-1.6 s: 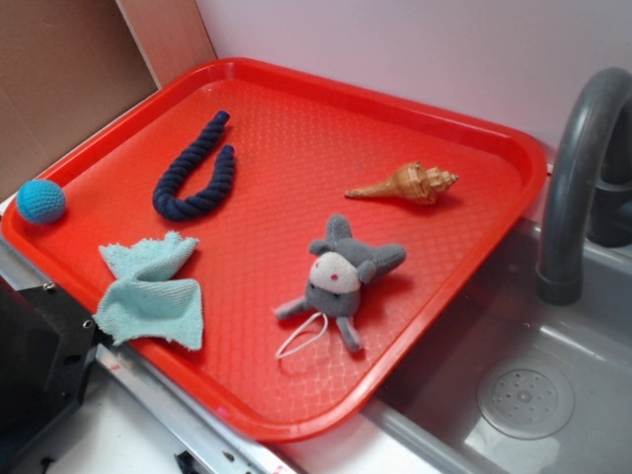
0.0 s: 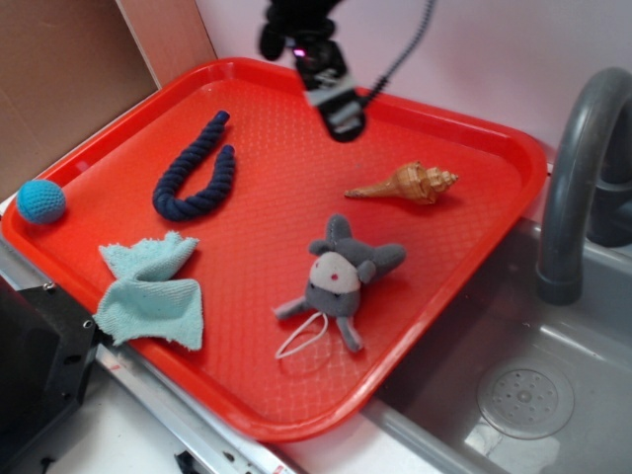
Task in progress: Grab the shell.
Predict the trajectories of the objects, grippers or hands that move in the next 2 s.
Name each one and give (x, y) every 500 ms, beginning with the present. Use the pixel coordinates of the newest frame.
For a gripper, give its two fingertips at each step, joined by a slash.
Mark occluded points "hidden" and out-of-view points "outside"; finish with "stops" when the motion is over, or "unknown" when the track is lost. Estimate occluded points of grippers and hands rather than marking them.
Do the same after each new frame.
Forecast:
orange spiral seashell: (410, 185) (410, 185) (410, 185) (400, 178) (367, 155)
robot's right gripper: (333, 71)/(358, 114) (402, 123)/(419, 169) (420, 174)/(433, 222) (415, 175)/(429, 215) (316, 66)/(349, 98)

